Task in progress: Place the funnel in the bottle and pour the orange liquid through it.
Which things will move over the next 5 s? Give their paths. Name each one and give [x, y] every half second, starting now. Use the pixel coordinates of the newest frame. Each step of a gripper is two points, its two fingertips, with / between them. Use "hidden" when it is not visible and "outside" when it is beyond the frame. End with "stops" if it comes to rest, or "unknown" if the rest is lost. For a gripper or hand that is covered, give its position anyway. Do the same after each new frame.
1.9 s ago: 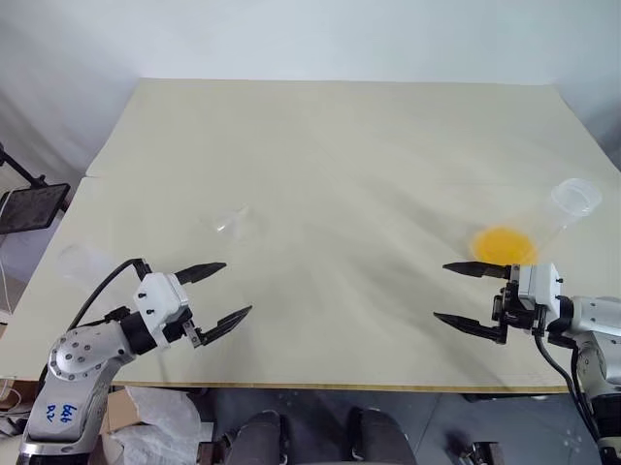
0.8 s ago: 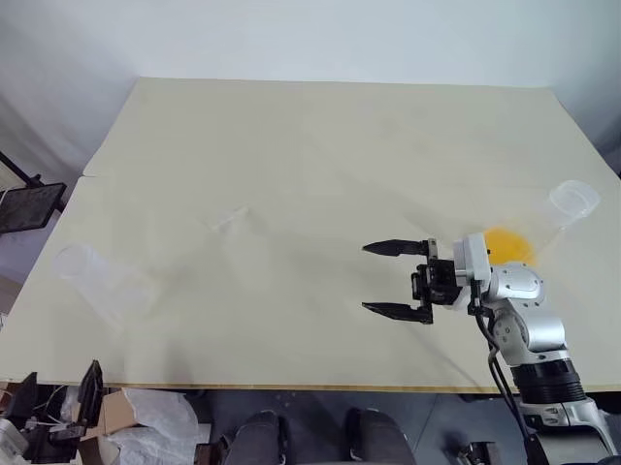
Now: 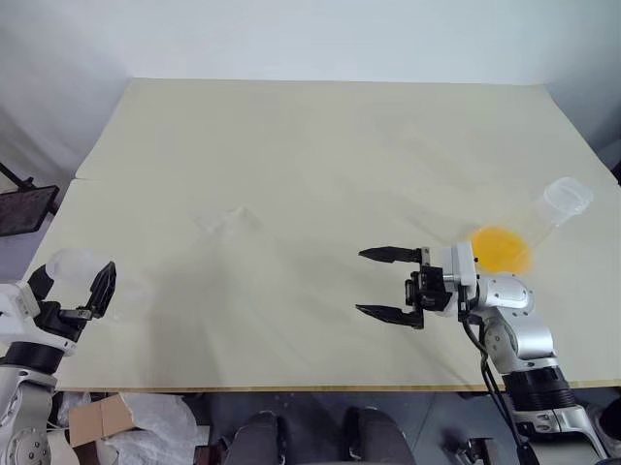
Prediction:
frosted plastic conical flask: [109, 288] [119, 274] [310, 223] [350, 225] [360, 222] [354, 222] stops
small clear funnel: [229, 222] [229, 222] [229, 222] [229, 222] [229, 222] [229, 222] [229, 222] [229, 222] [229, 222] [237, 214] [258, 194]
left gripper: [49, 264]/[113, 262] [88, 241]/[126, 242] [315, 189]/[332, 214] [365, 193]/[379, 231] [352, 192]/[363, 232] [253, 192]/[277, 232] [188, 214]/[223, 245] [199, 232]/[235, 250] [221, 224]/[248, 237] [236, 217]/[247, 223] [251, 199]/[255, 202]
right gripper: [358, 253]/[355, 306] [363, 253]/[354, 304] [487, 265]/[452, 299] [486, 258]/[444, 289] [475, 247]/[432, 277] [431, 233]/[400, 272] [394, 233]/[375, 278] [388, 240]/[372, 286] [389, 240]/[371, 285] [391, 242]/[371, 286] [406, 251]/[381, 292]

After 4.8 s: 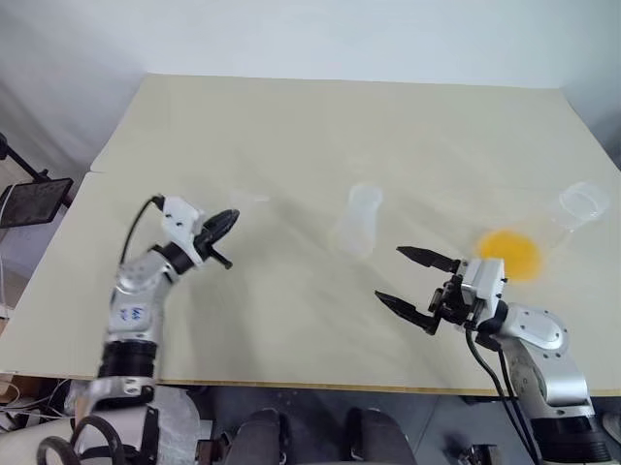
small clear funnel: [241, 203] [283, 180] [326, 157] [350, 147] [363, 169] [362, 185] stops
left gripper: [236, 209]/[240, 212] [275, 183]/[278, 188] [314, 158]/[316, 163] [337, 147]/[338, 153] [351, 165]/[350, 173] [352, 165]/[347, 195] [273, 172]/[281, 220] [230, 220]/[248, 261] [246, 233]/[267, 274] [256, 233]/[277, 275] [259, 231]/[281, 274]
right gripper: [396, 248]/[375, 291] [421, 255]/[392, 293] [446, 263]/[409, 295] [452, 262]/[413, 294] [451, 253]/[411, 285] [451, 249]/[410, 279] [534, 257]/[482, 274] [596, 257]/[541, 257] [584, 217]/[522, 208] [577, 202]/[515, 194] [576, 200]/[516, 190]

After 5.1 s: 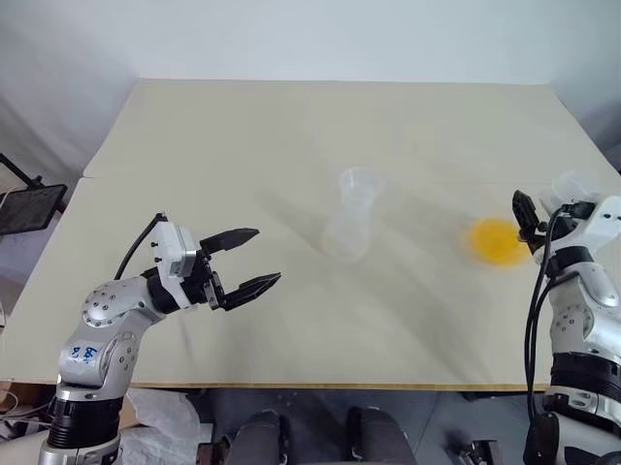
large clear plastic bottle: [530, 221] [508, 227] [491, 232] [496, 232] [493, 228] [455, 194] [443, 162] [446, 141] [448, 129] [450, 121] [450, 116]
left gripper: [259, 231]/[281, 274] [262, 231]/[285, 275] [266, 231]/[288, 276] [268, 229]/[290, 275] [270, 226]/[292, 272] [274, 221]/[297, 267] [279, 219]/[302, 264] [284, 215]/[309, 260] [285, 212]/[311, 256] [283, 211]/[311, 253] [282, 210]/[311, 251]
right gripper: [576, 200]/[516, 190] [556, 207]/[490, 201] [540, 212]/[470, 208] [546, 211]/[485, 200] [541, 204]/[485, 189] [489, 156]/[430, 163] [439, 121]/[400, 159] [410, 110]/[390, 161] [400, 105]/[386, 154] [396, 100]/[387, 151] [392, 99]/[386, 150]

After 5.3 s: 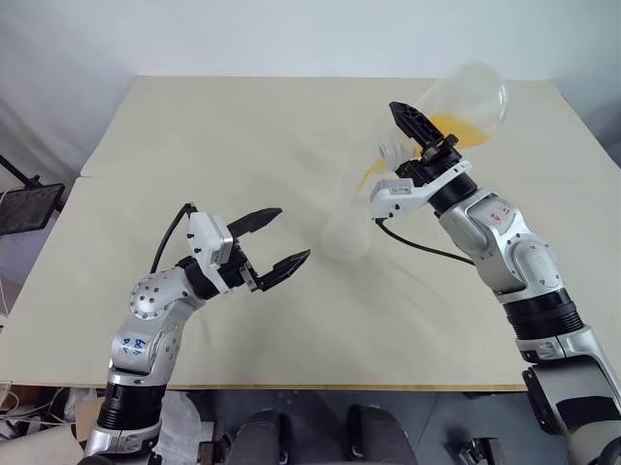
large clear plastic bottle: [449, 115] [449, 114] [446, 114] [448, 110] [448, 108] [445, 108] [443, 108] [443, 106] [443, 104] [445, 100] [445, 98]
left gripper: [282, 209]/[310, 250] [282, 208]/[312, 248] [284, 206]/[314, 248] [285, 206]/[316, 248] [285, 205]/[316, 246] [285, 204]/[316, 245] [285, 203]/[317, 244] [286, 202]/[318, 243] [287, 200]/[319, 240] [286, 197]/[319, 237] [285, 196]/[318, 235]
right gripper: [389, 103]/[384, 153] [388, 105]/[383, 155] [384, 109]/[380, 158] [386, 106]/[381, 154] [386, 103]/[380, 150] [383, 107]/[378, 147] [380, 108]/[375, 139] [380, 107]/[374, 135] [379, 105]/[374, 133] stops

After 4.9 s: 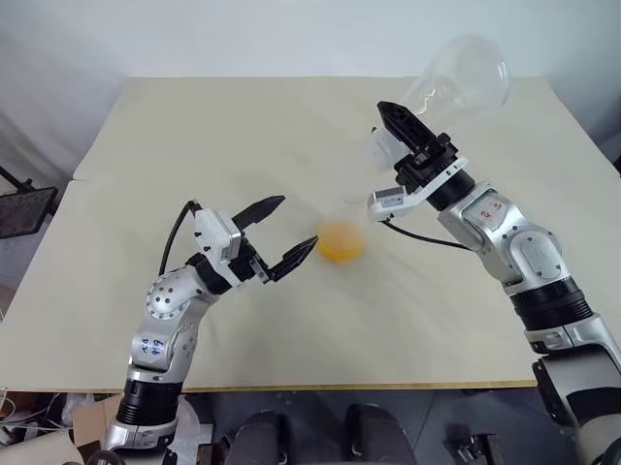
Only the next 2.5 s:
large clear plastic bottle: [445, 99] [445, 96] [485, 149] [527, 200] [552, 210] [567, 207]
left gripper: [285, 197]/[318, 235] [285, 196]/[318, 234] [284, 198]/[317, 238] [286, 198]/[318, 239] [286, 202]/[317, 243] [286, 211]/[314, 252]
right gripper: [377, 103]/[373, 129] [379, 97]/[373, 125] [483, 117]/[445, 130] [559, 158]/[514, 163] [592, 167]/[547, 164] [619, 145]/[580, 132]

